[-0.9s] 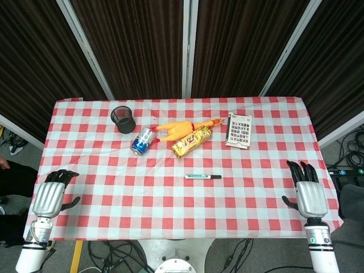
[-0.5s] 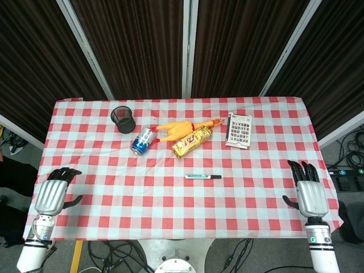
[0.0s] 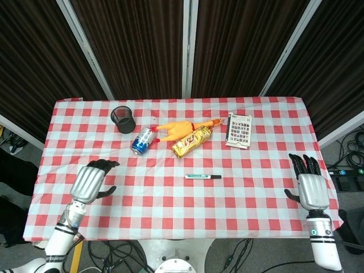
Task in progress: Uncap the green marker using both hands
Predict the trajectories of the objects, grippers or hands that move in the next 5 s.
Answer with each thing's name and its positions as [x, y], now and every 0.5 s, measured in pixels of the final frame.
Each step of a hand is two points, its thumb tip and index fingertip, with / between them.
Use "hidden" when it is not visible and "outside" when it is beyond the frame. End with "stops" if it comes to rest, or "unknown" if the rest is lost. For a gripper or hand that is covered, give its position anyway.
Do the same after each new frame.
green and white marker: [201, 177] [201, 177] [201, 177] [201, 177] [201, 177] [201, 177] [201, 176] [204, 174] [208, 169] stops
black marker cap: [216, 177] [216, 177] [216, 177] [216, 177] [216, 177] [216, 177] [217, 176] [219, 174] [223, 168] stops
left robot hand: [115, 187]/[119, 164] [168, 188]/[174, 171] [191, 188]/[197, 173] [194, 184]/[200, 172] [194, 180]/[200, 170] [194, 179]/[199, 171] [194, 179]/[199, 171] [195, 177]/[200, 169] [197, 173]/[202, 163] stops
right robot hand: [285, 190]/[289, 154] [283, 186]/[286, 150] [284, 187]/[285, 151] [284, 186]/[286, 150] [285, 185]/[287, 150] [285, 186]/[287, 151] [285, 186]/[287, 151] [278, 184]/[279, 152] [258, 176]/[253, 155] [231, 174]/[223, 159] [226, 175]/[219, 163]

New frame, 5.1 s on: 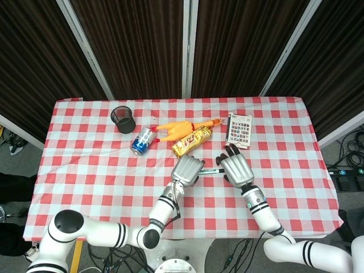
green and white marker: [209, 171] [208, 172] [209, 173] [208, 174] [205, 173] [196, 172] [189, 172] [186, 173] [183, 174] [181, 174] [180, 173]
black marker cap: [225, 170] [224, 171] [224, 172] [225, 173] [228, 173] [232, 173] [232, 174] [227, 172] [222, 167] stops
left robot hand: [198, 175]/[204, 164] [198, 176]/[204, 164] [198, 176]/[204, 165] [197, 177]/[203, 166] [194, 177]/[200, 165] [185, 176]/[191, 165] [179, 176]/[184, 166] [176, 177]/[181, 166] [174, 179]/[179, 166] [164, 174]/[168, 158] [125, 172]/[128, 150]
right robot hand: [225, 175]/[218, 164] [224, 174]/[219, 166] [223, 174]/[220, 169] [224, 175]/[220, 169] [228, 175]/[224, 170] [232, 175]/[228, 171] [233, 176]/[229, 170] [239, 176]/[235, 163] [256, 169]/[253, 149] [272, 171]/[271, 149] [284, 181]/[286, 153]

